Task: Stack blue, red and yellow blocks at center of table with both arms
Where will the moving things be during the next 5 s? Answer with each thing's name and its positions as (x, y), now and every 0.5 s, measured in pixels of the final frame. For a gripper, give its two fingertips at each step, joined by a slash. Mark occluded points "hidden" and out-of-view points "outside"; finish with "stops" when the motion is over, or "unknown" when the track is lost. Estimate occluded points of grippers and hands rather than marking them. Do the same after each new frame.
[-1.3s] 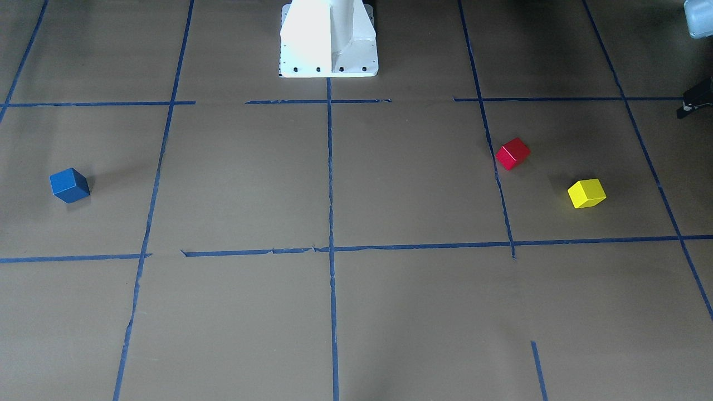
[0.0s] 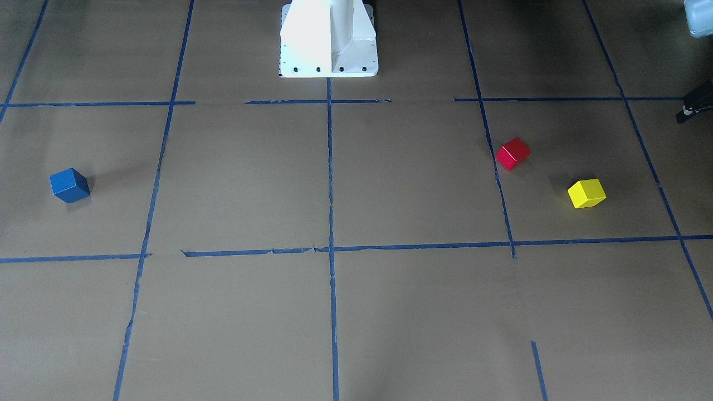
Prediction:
blue block: (69, 185) (69, 185) (69, 185) (69, 185) (70, 187) (71, 189) (116, 189) (188, 187) (233, 183) (277, 178) (320, 173)
robot's right gripper: outside outside (20, 148)/outside (61, 162)/(19, 179) (83, 170)/(43, 189) (81, 179)/(53, 192) (100, 186)/(77, 198) (197, 183)/(176, 191) (302, 169)/(279, 173) (334, 173)/(312, 174) (336, 171)/(314, 172)

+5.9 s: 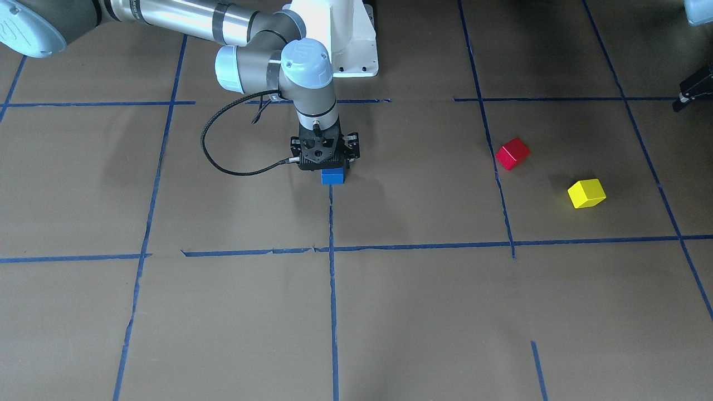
red block: (513, 154) (513, 154) (513, 154) (513, 154) (513, 154) (513, 154) (512, 155) (511, 156) (511, 158) (470, 158) (404, 159)
robot's left gripper: outside/(676, 108) outside/(675, 108) (689, 121)/(651, 115) (604, 130)/(572, 132) (540, 133)/(508, 138) (533, 135)/(506, 149) (525, 141)/(499, 156) (515, 147)/(500, 156) (508, 151)/(492, 159) (434, 147)/(413, 150) (363, 141)/(340, 139)
robot's right gripper: (347, 167)/(316, 169) (353, 162)/(315, 166) (321, 160)/(279, 165) (256, 160)/(212, 168) (245, 159)/(201, 168) (242, 157)/(199, 165) (242, 156)/(198, 165) (242, 156)/(198, 164) (236, 154)/(191, 163) (167, 155)/(120, 165) (119, 158)/(70, 170)

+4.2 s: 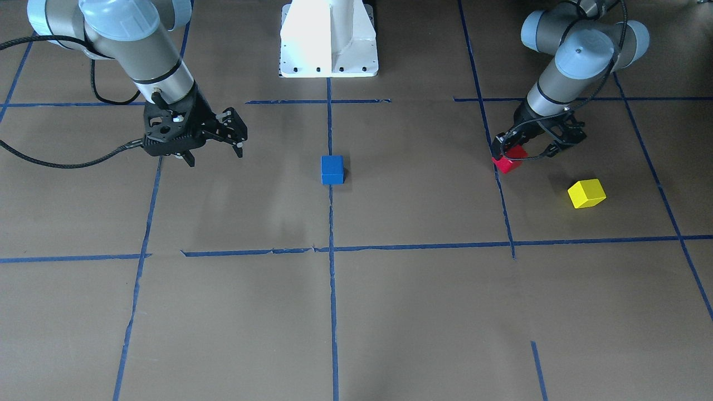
red block: (510, 158) (445, 159) (379, 159) (334, 159) stops
robot's left gripper: (488, 152)/(471, 158) (400, 138)/(377, 138) (353, 148)/(329, 147) (346, 157)/(323, 156) (344, 154)/(322, 154) (343, 154)/(321, 154) (344, 155)/(321, 155) (343, 155)/(320, 154) (347, 152)/(312, 151) (353, 146)/(312, 144) (427, 155)/(385, 149)
robot's right gripper: (217, 152)/(172, 161) (139, 156)/(91, 168) (116, 159)/(67, 170) stops

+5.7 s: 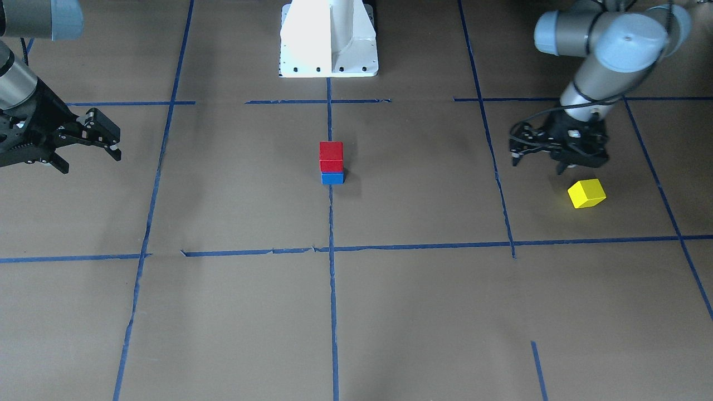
yellow block: (586, 193) (586, 193) (586, 193) (586, 193) (586, 193) (586, 193) (519, 175) (413, 146) (384, 144) (359, 144) (333, 144)
robot's left gripper: (583, 175)/(542, 169) (618, 177)/(580, 179) (614, 184)/(580, 190) (610, 191)/(579, 198) (608, 192)/(577, 198) (601, 191)/(571, 197) (575, 194)/(556, 195) (435, 152)/(413, 151) (354, 130)/(330, 130) (338, 144)/(314, 145) (343, 146)/(319, 149)

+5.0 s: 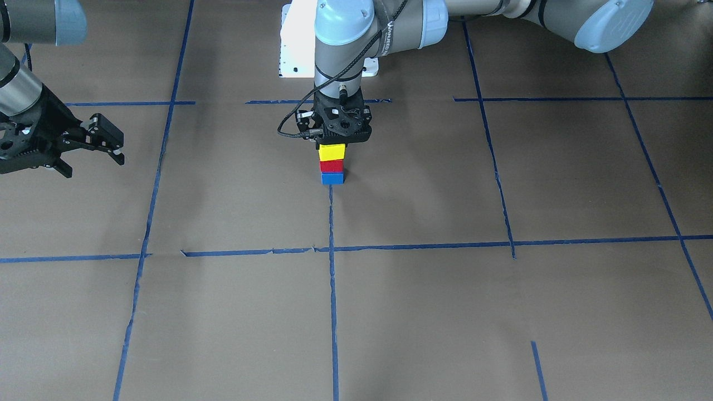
robot's left gripper: (343, 146)/(319, 149) (347, 148)/(316, 151) (351, 139)/(309, 142) (419, 119)/(375, 116) (544, 125)/(500, 117) (673, 121)/(628, 110) outside/(712, 110) outside stops
robot's right gripper: (121, 162)/(73, 174) (121, 162)/(73, 174) (121, 162)/(72, 174) (81, 167)/(29, 179) outside outside outside outside outside outside outside

